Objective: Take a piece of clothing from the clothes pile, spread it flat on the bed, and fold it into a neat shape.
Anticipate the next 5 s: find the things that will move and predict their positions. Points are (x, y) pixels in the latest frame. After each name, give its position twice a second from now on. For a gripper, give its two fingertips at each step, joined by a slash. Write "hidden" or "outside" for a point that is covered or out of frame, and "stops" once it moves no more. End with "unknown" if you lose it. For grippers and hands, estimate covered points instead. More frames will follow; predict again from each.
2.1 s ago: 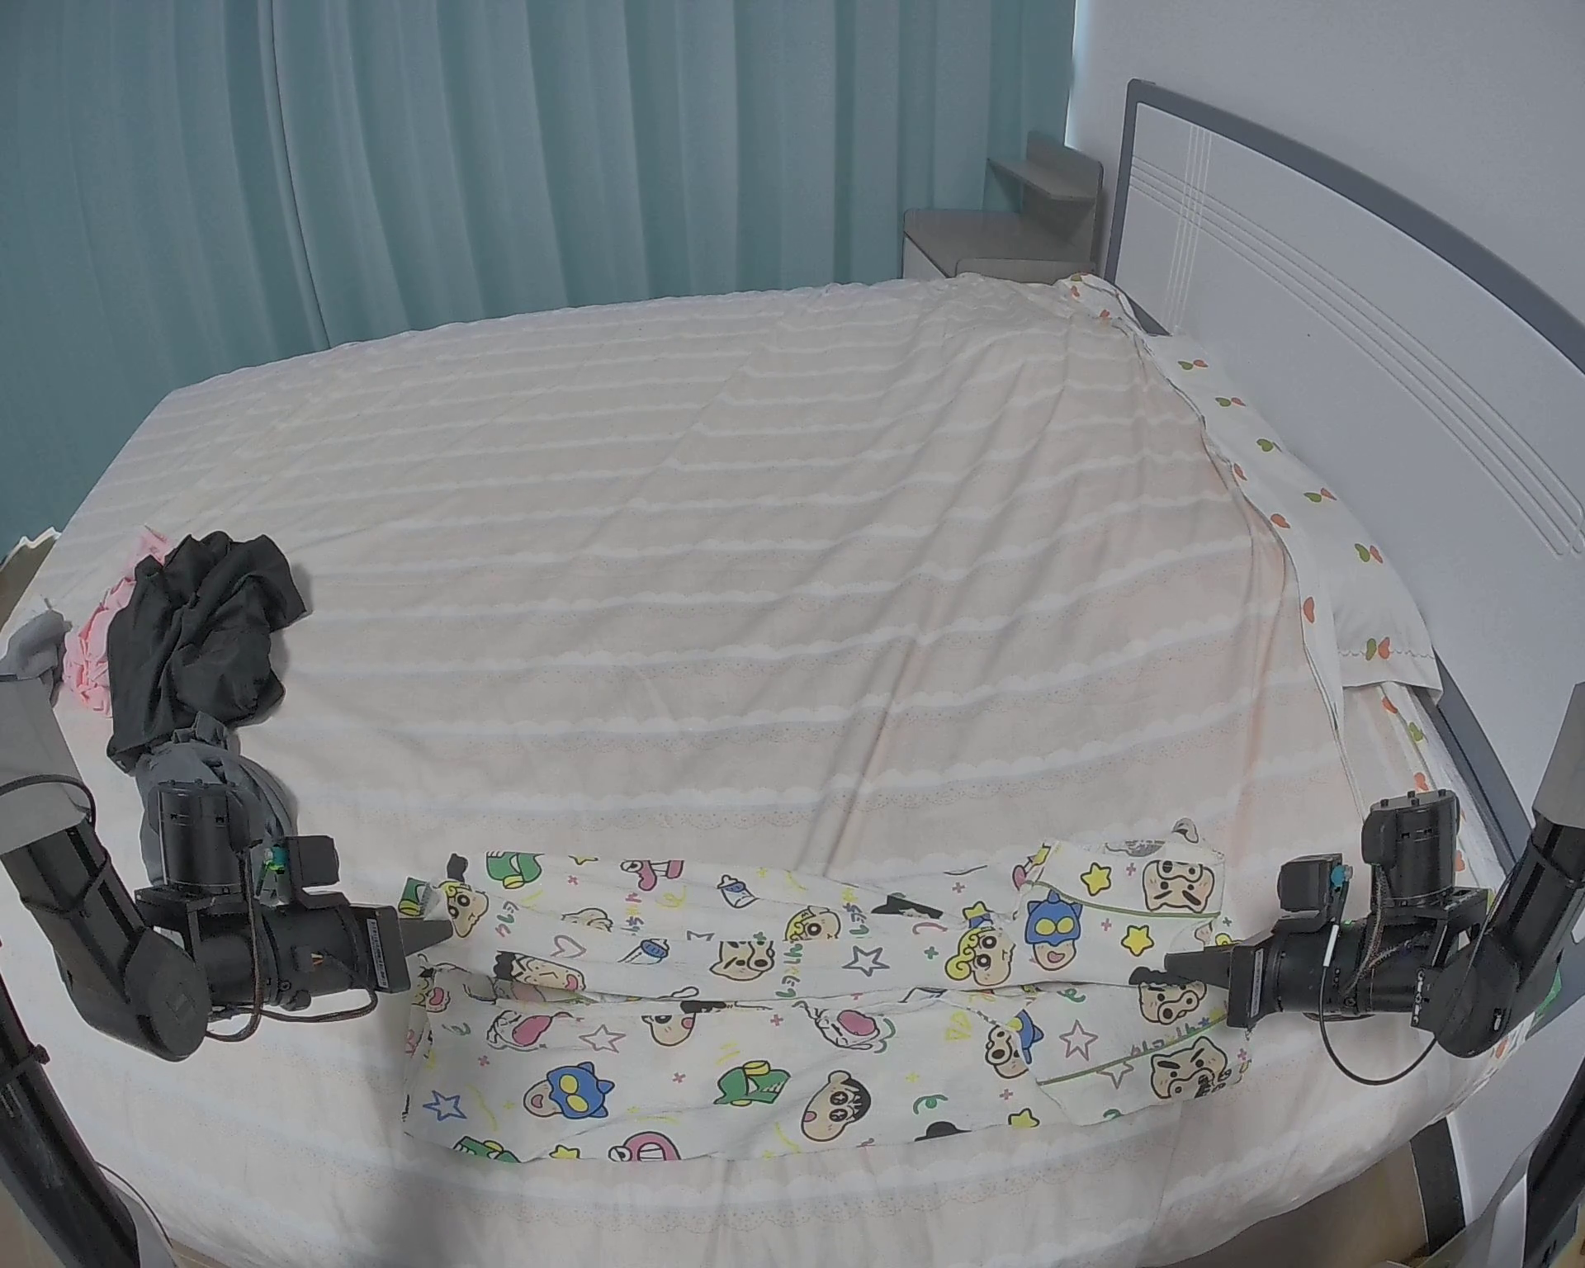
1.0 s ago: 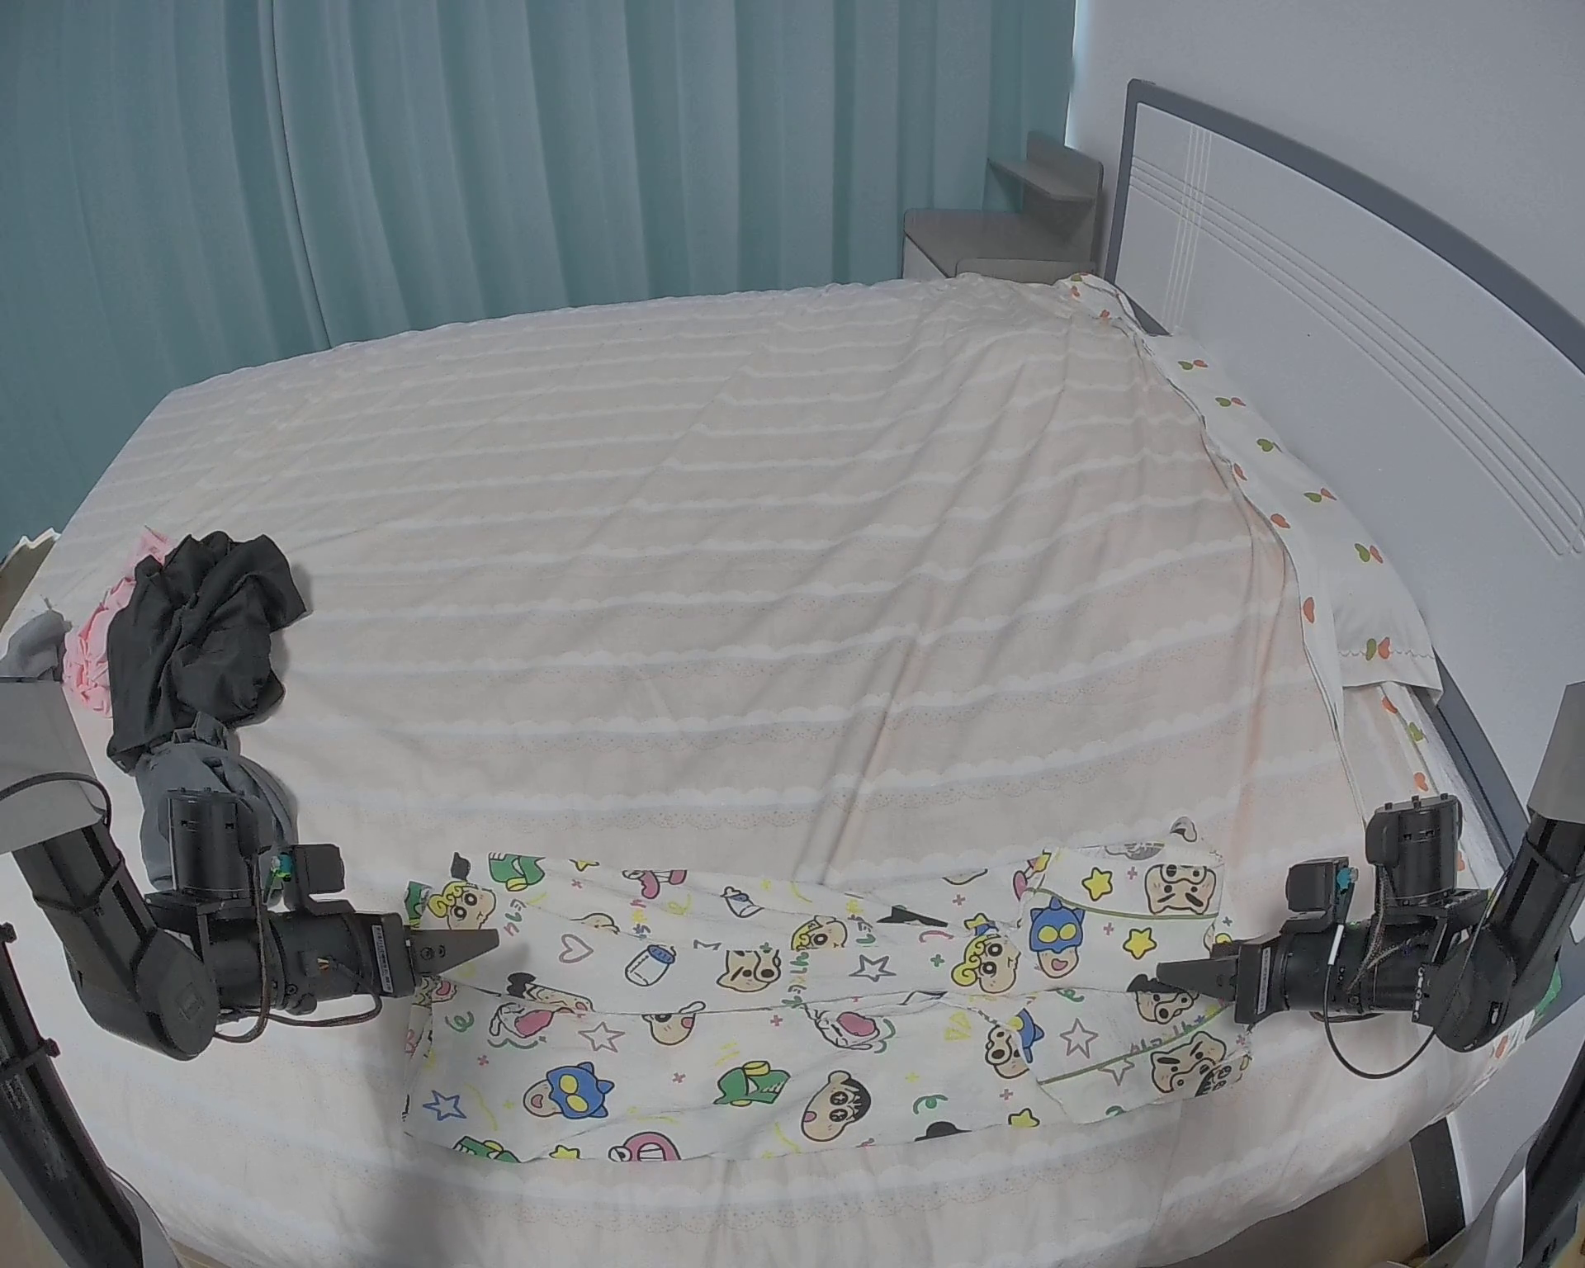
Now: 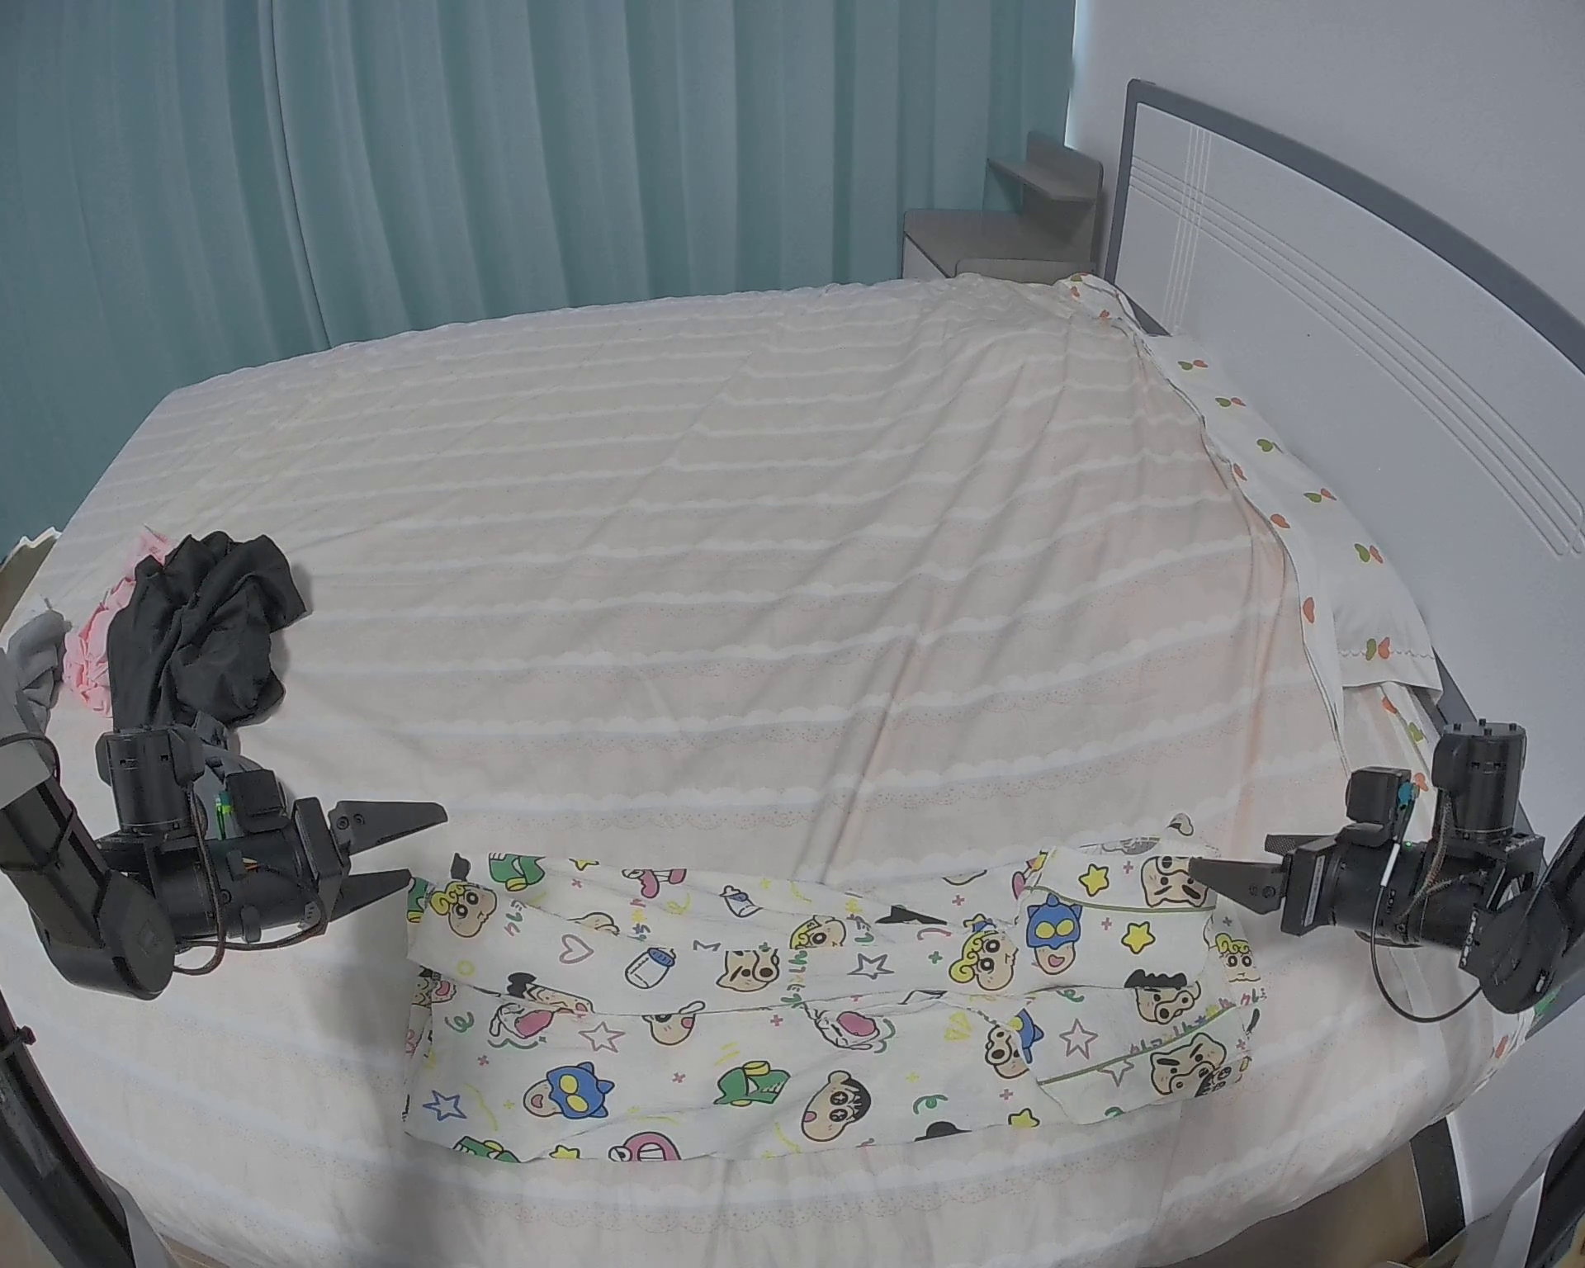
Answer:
white cartoon-print shirt: (827, 1003) (827, 1003) (827, 1003) (830, 1001) (830, 1001) (830, 1000) (830, 999) (830, 999) (830, 998) (830, 985) (837, 956)
robot's left gripper: (401, 870)/(430, 811) (395, 862)/(423, 801) (395, 861)/(424, 801) (395, 861)/(424, 801) (395, 861)/(424, 802) (396, 862)/(426, 804) (396, 862)/(426, 805) (395, 862)/(425, 805) (395, 859)/(428, 801) (414, 845)/(460, 793) (415, 837)/(475, 791)
robot's right gripper: (1193, 853)/(1268, 832) (1179, 850)/(1189, 847) (1165, 842)/(1169, 841) (1149, 805)/(1152, 804) (1124, 819)/(1209, 797) (1064, 797)/(1157, 777) (1044, 832)/(1128, 835) (1059, 876)/(1138, 883) (1098, 839)/(1177, 845) (1204, 874)/(1256, 919) (1235, 861)/(1283, 908)

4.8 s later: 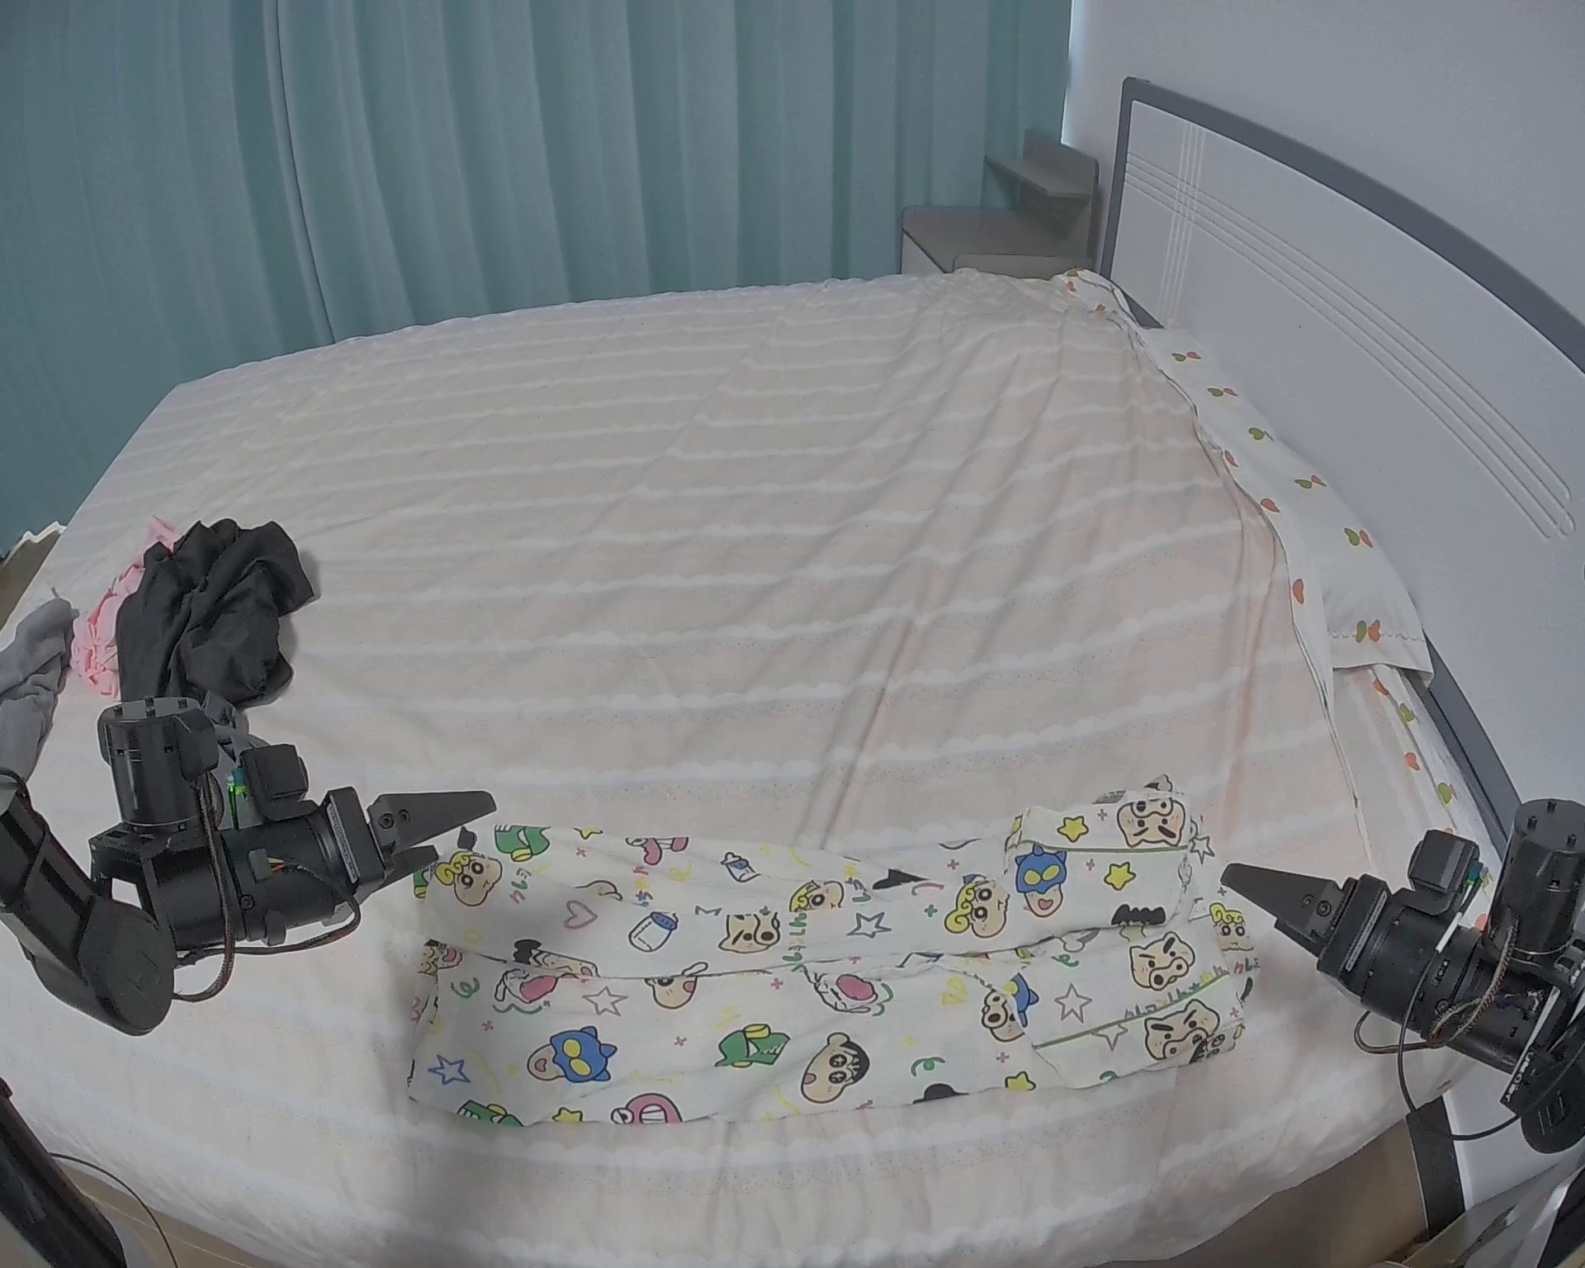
white cartoon-print shirt: (830, 966) (848, 942) (867, 918) (936, 909) (961, 921) stops
robot's left gripper: (428, 848)/(479, 799) (418, 831)/(492, 799) (420, 840)/(495, 811) (425, 869)/(509, 852) (513, 901)/(593, 854) (545, 878)/(642, 842) (525, 893)/(630, 862) (510, 920)/(619, 893) (505, 879)/(615, 845) (540, 920)/(651, 893) (567, 934)/(677, 910)
robot's right gripper: (1234, 860)/(1282, 908) (1220, 872)/(1273, 917) (1211, 884)/(1266, 929) stops

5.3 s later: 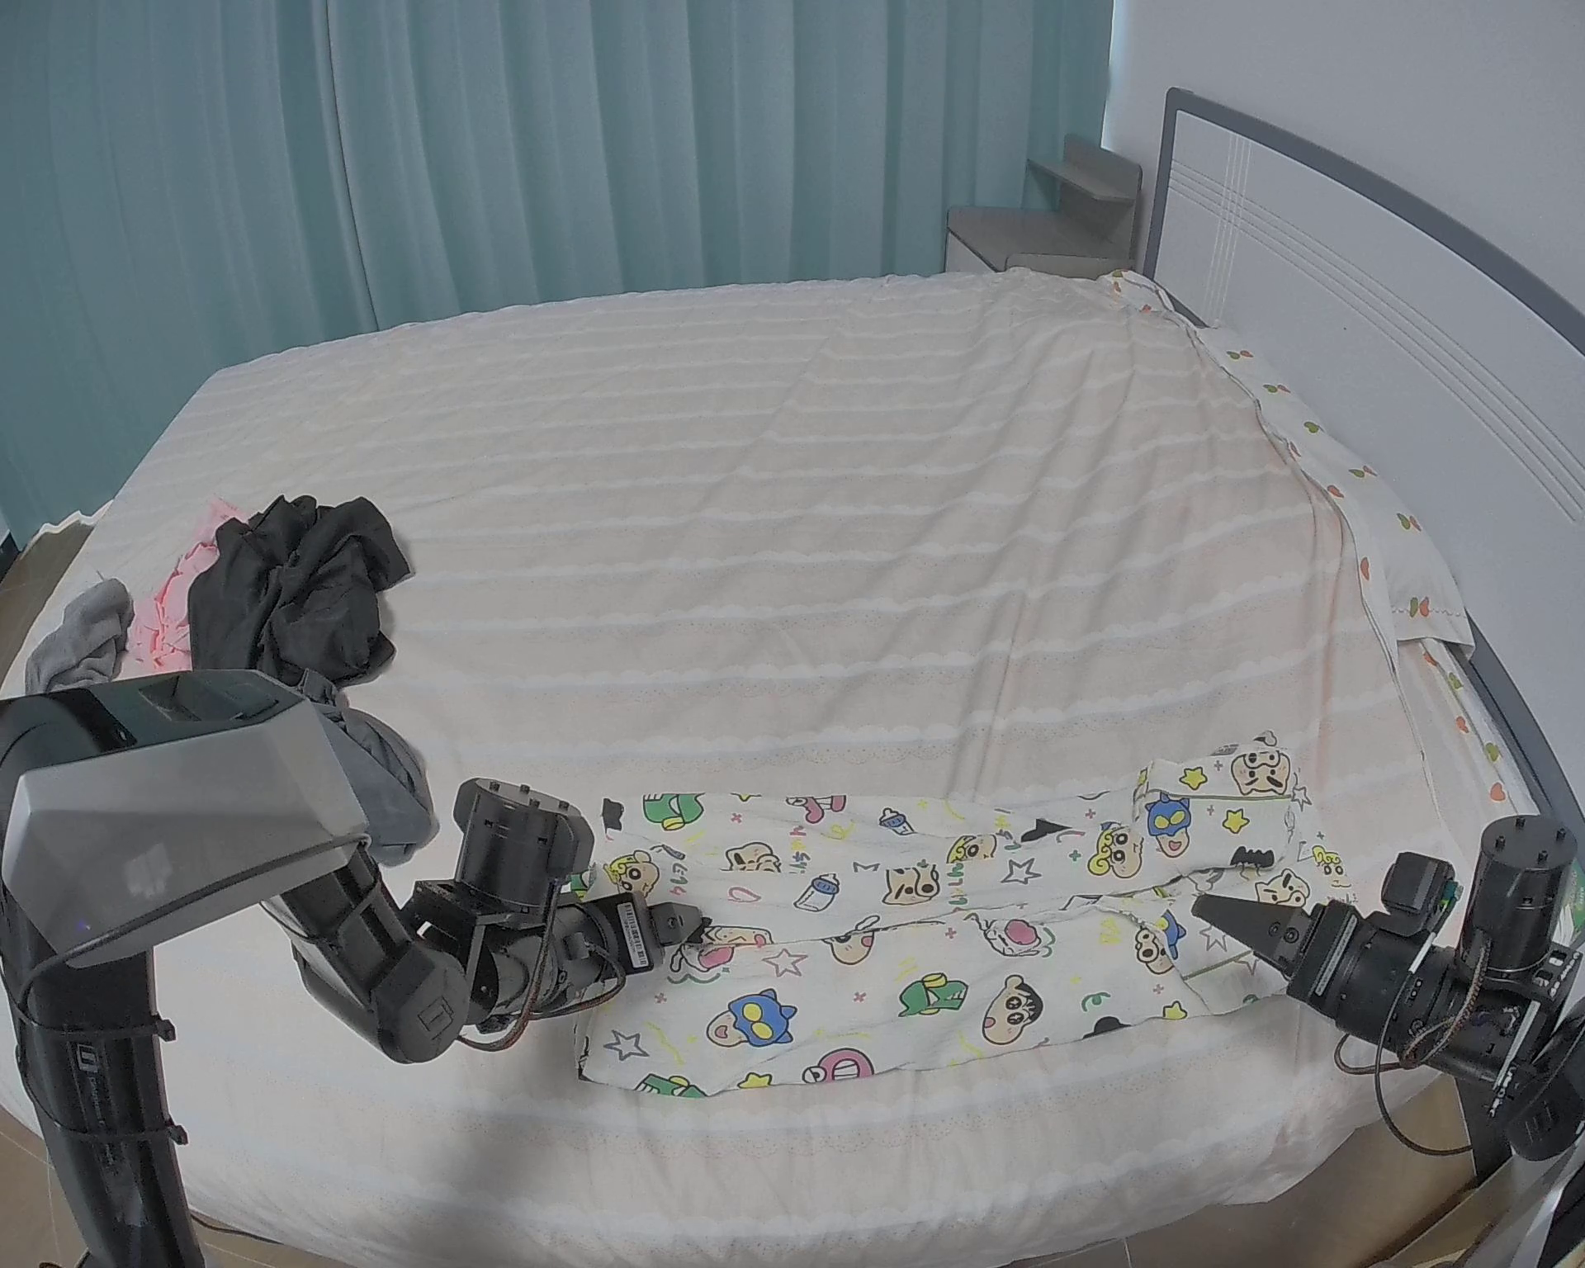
white cartoon-print shirt: (961, 921) (961, 921) (955, 923) (933, 930) (870, 928) (775, 934) (672, 928) (614, 926) (671, 919) (783, 904) (810, 905)
robot's left gripper: (580, 935)/(690, 909) (597, 926)/(694, 898) (635, 925)/(641, 923) (595, 934)/(601, 932) (512, 917)/(517, 914) (383, 881)/(386, 878) (268, 837)/(270, 832) (214, 809)/(216, 804) (364, 770)/(368, 765) (692, 748)/(699, 744) (885, 751)/(893, 747)
robot's right gripper: (1203, 891)/(1260, 935) (1204, 890)/(1260, 935) (1207, 889)/(1263, 934) (1209, 886)/(1265, 932) (1211, 884)/(1266, 930) (1217, 879)/(1272, 927) (1224, 874)/(1278, 923) (1229, 871)/(1282, 921) stops

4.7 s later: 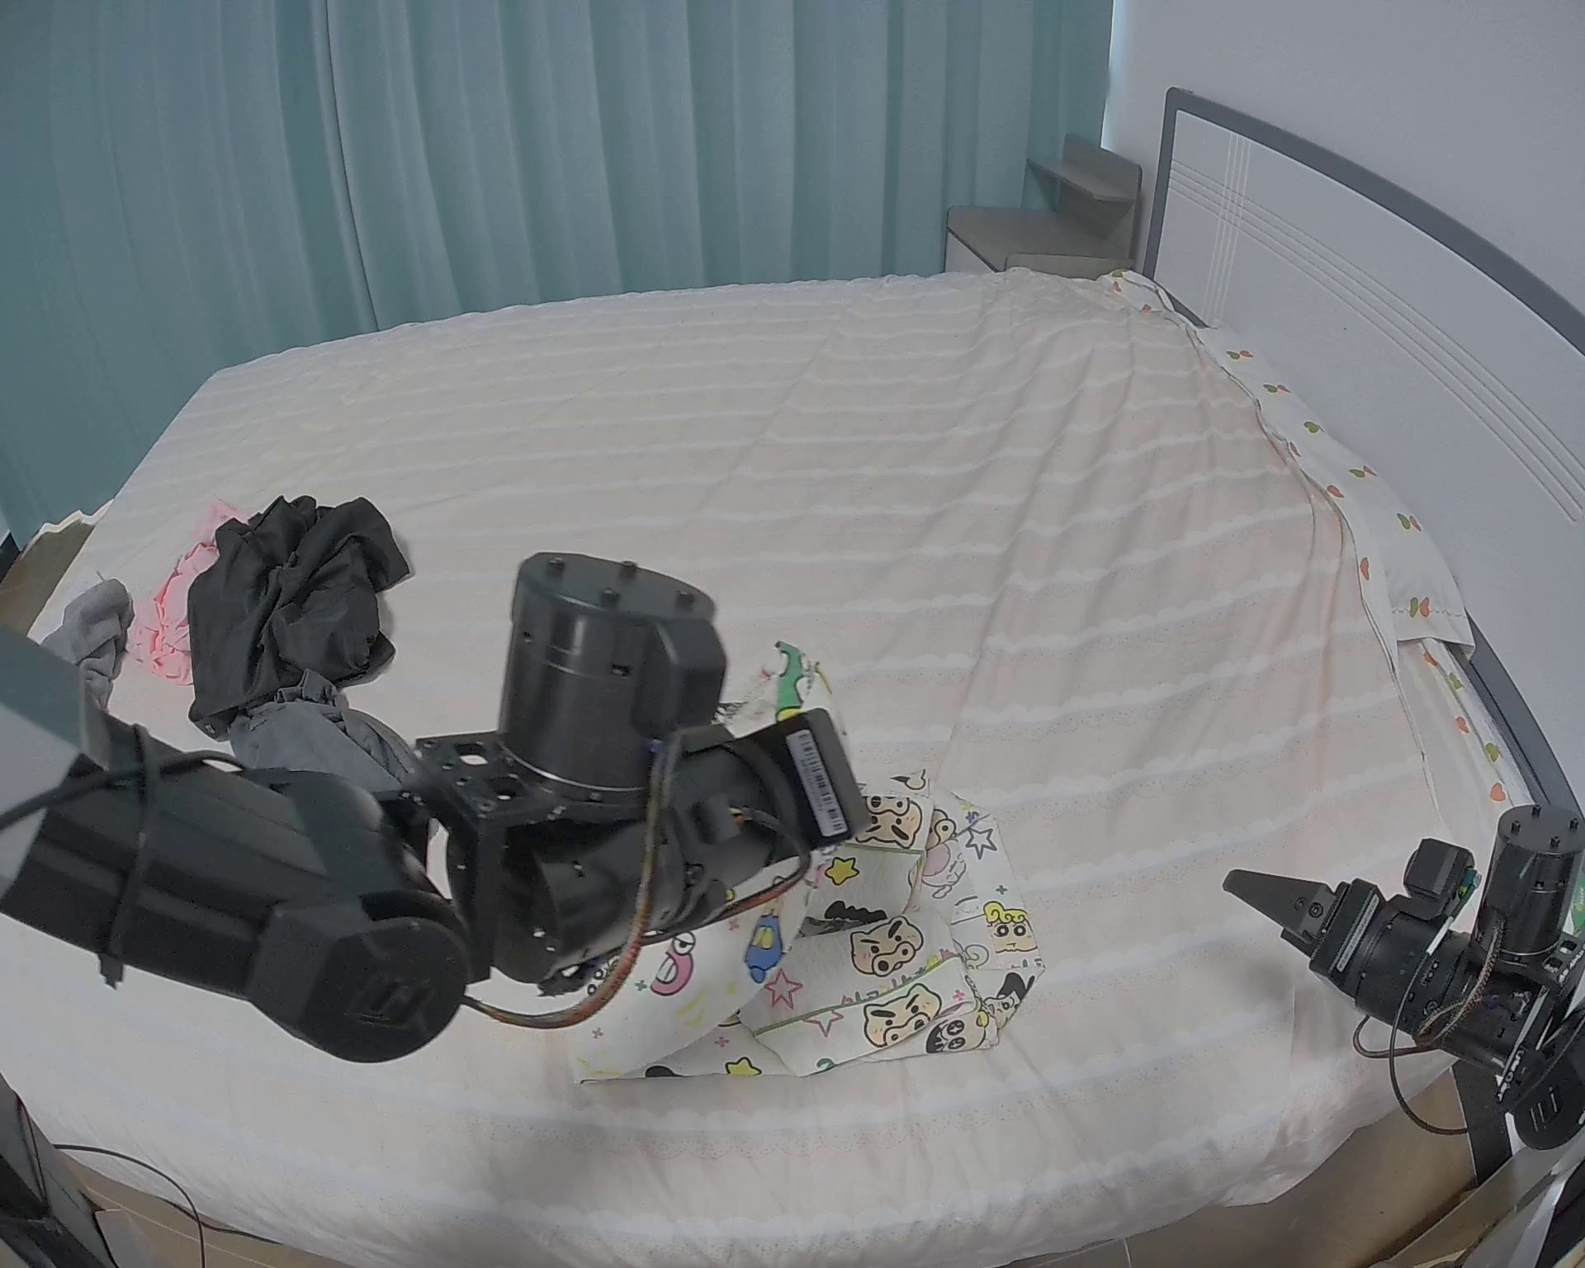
robot's left gripper: (819, 755)/(828, 752) (900, 774)/(908, 771) (833, 801)/(979, 751) (654, 827)/(782, 767) (520, 825)/(587, 717) (502, 835)/(566, 728) (502, 841)/(566, 735) (493, 836)/(556, 729) (488, 811)/(546, 704) stops
robot's right gripper: (1235, 866)/(1287, 918) (1235, 866)/(1288, 917) (1234, 868)/(1287, 919) (1220, 882)/(1275, 931) (1090, 946)/(1173, 961) (971, 997)/(1079, 995) (879, 988)/(996, 983) (785, 975)/(907, 972) (768, 976)/(889, 975) (789, 972)/(917, 965) (753, 1012)/(883, 998)

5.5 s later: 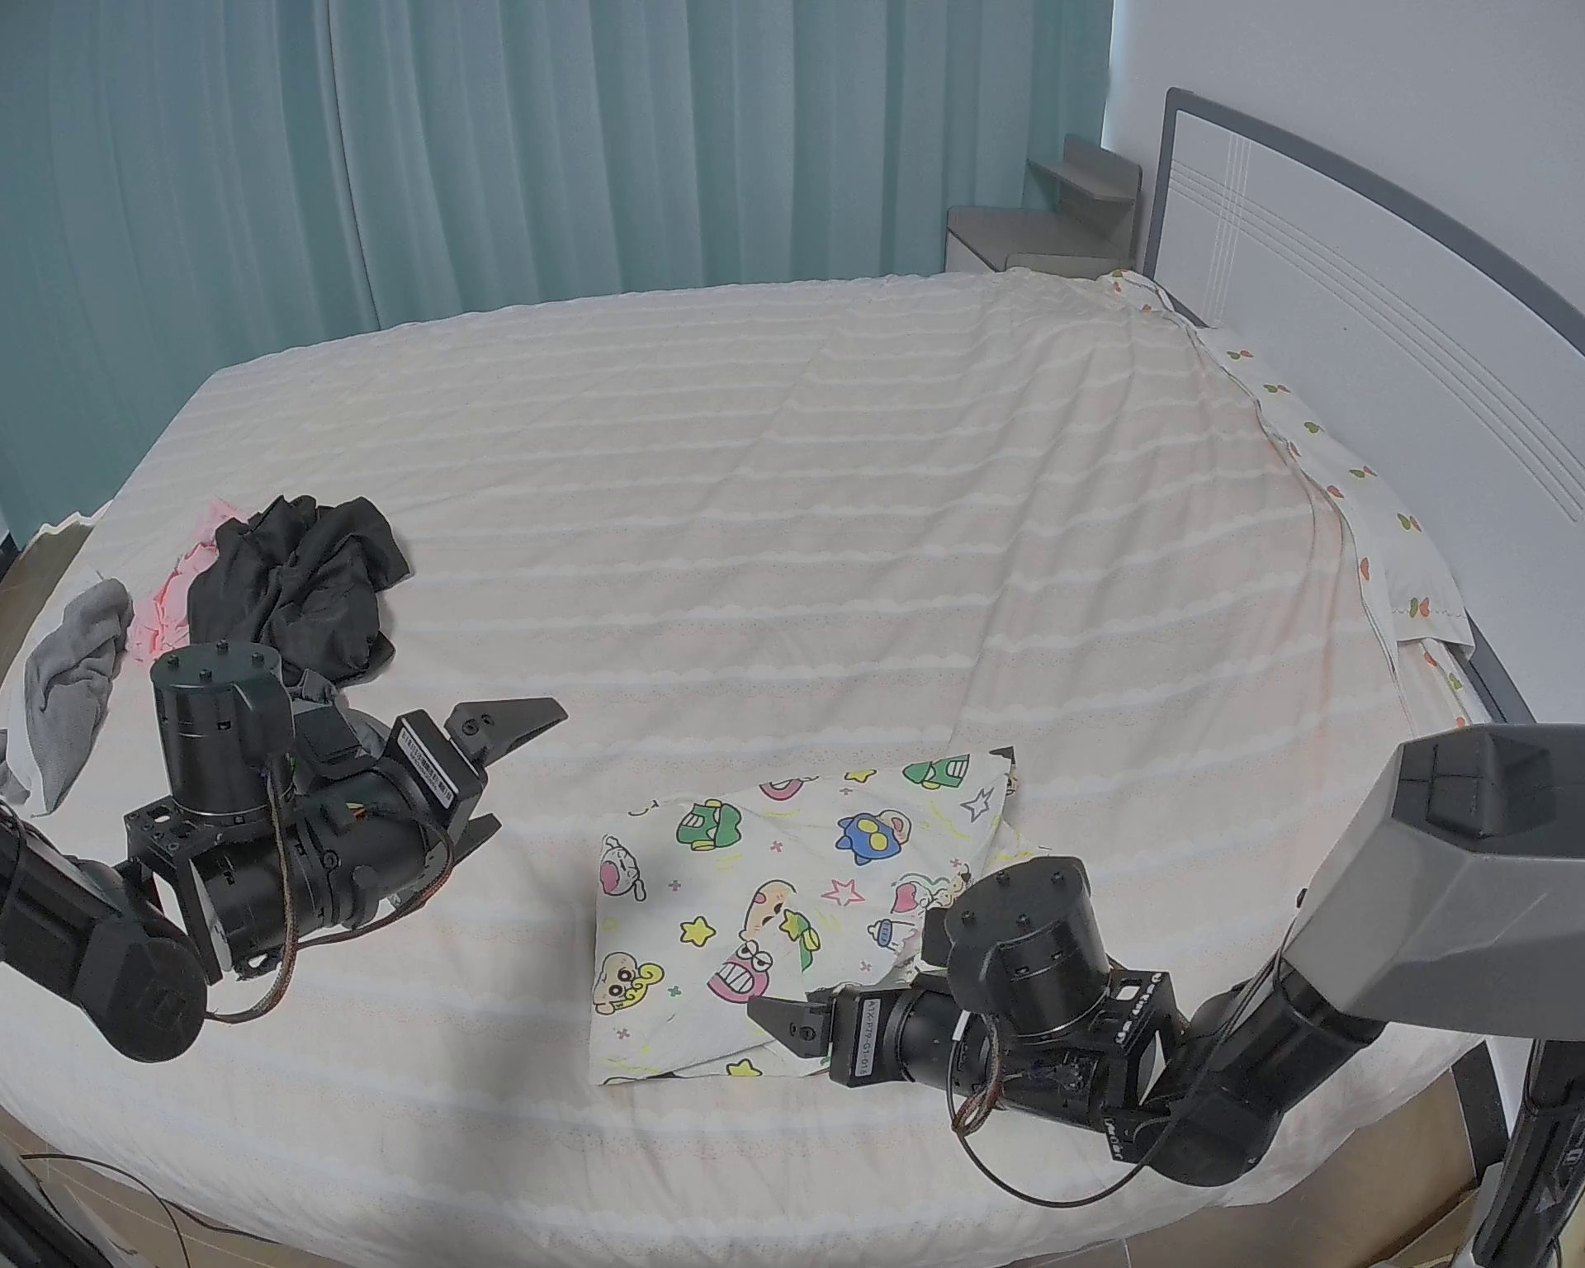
robot's left gripper: (488, 814)/(547, 708) (489, 816)/(548, 709) (489, 816)/(548, 710) (489, 817)/(548, 711) (490, 820)/(550, 714) (492, 823)/(552, 718) (491, 823)/(551, 717) (491, 823)/(550, 718) (491, 824)/(551, 719) (493, 832)/(554, 728) (497, 841)/(559, 739)
robot's right gripper: (752, 987)/(877, 981) (793, 980)/(870, 979) (855, 975)/(859, 975) (910, 949)/(914, 949) (986, 876)/(990, 876) (1029, 871)/(1033, 872) (1035, 958)/(1039, 958) (1041, 1011)/(1045, 1011) (1017, 958)/(1119, 964) (1005, 719)/(1098, 757) (947, 733)/(1036, 767)

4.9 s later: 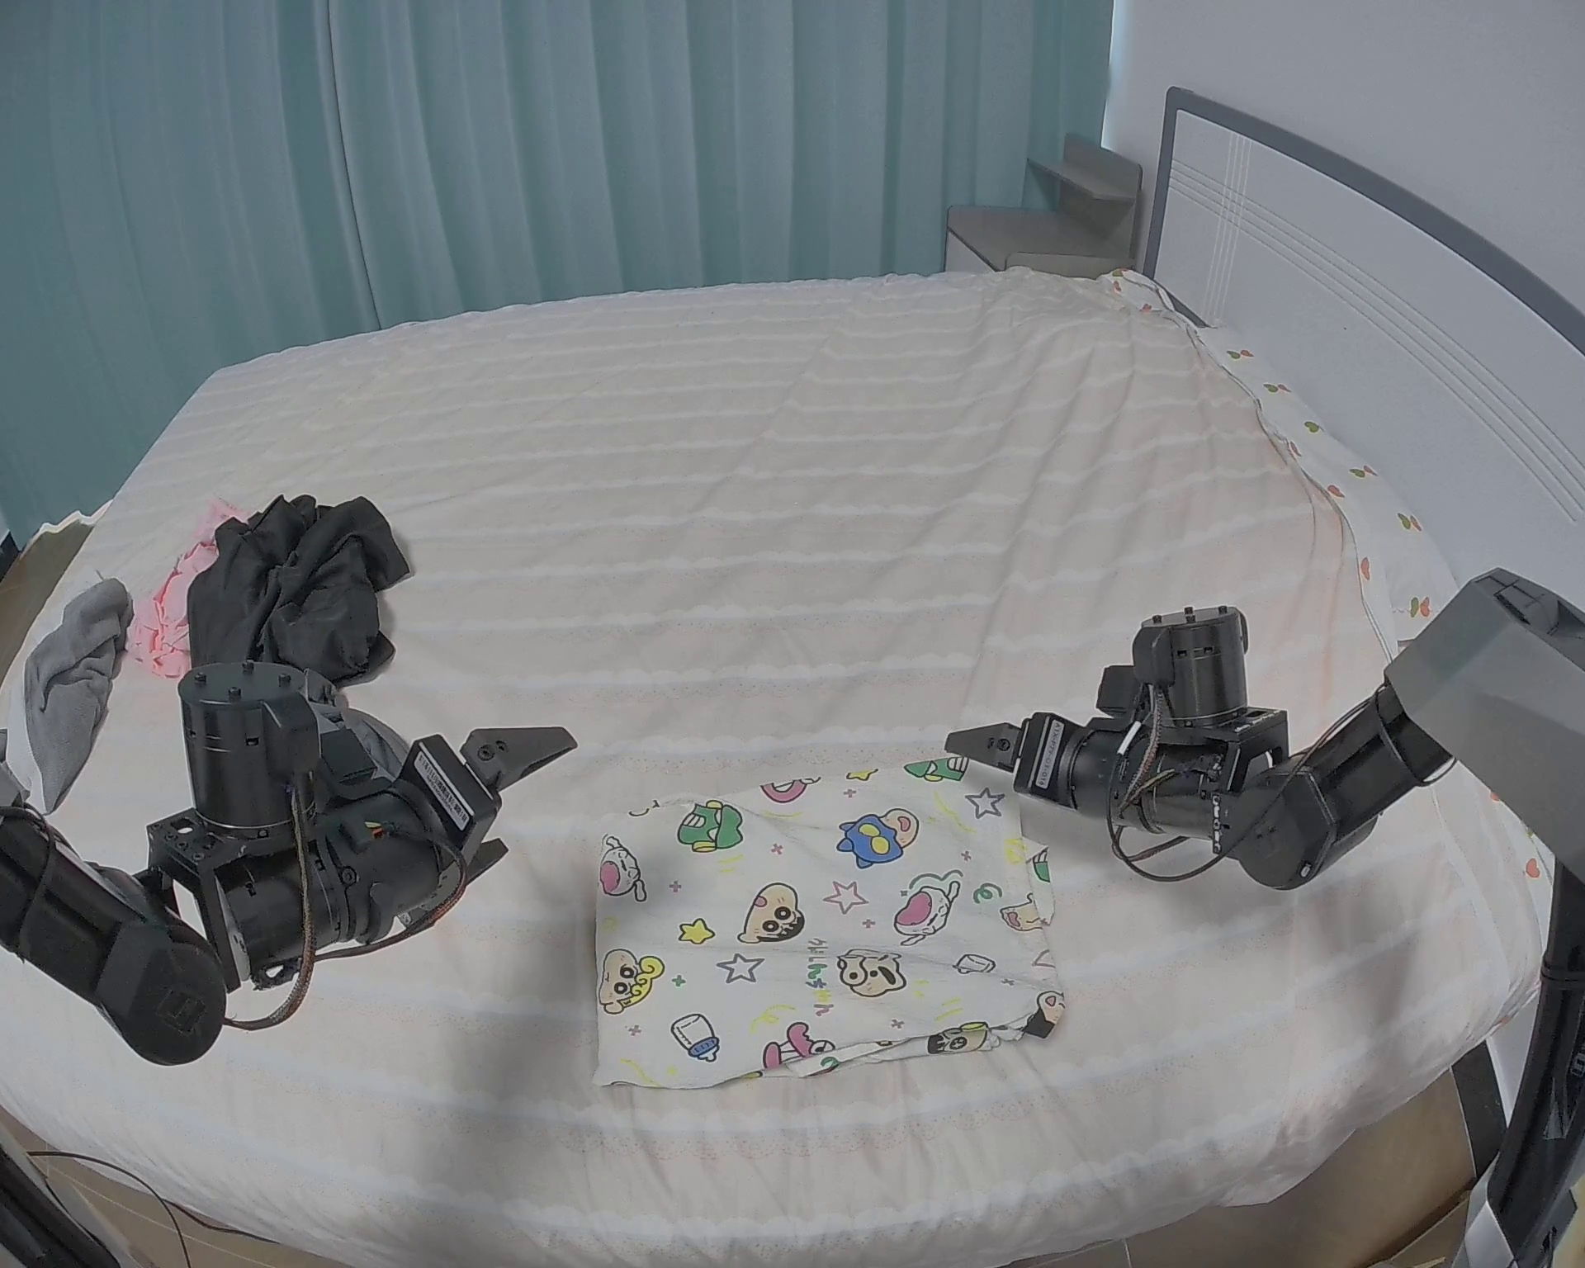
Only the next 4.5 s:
robot's left gripper: (496, 839)/(558, 737) (498, 844)/(560, 742) (499, 847)/(562, 746) (501, 851)/(564, 751) (518, 890)/(592, 804) (578, 936)/(666, 874) (588, 954)/(679, 900) (613, 962)/(699, 903) (666, 948)/(682, 937) (661, 915)/(665, 911)
robot's right gripper: (950, 730)/(1039, 764) (958, 742)/(1003, 758) (1003, 707)/(1007, 709) (996, 696)/(1040, 711) (1028, 773)/(1114, 804) (1030, 818)/(1101, 857) (997, 861)/(1068, 894) (949, 890)/(1023, 918) (938, 921)/(952, 925) (948, 924)/(953, 925)

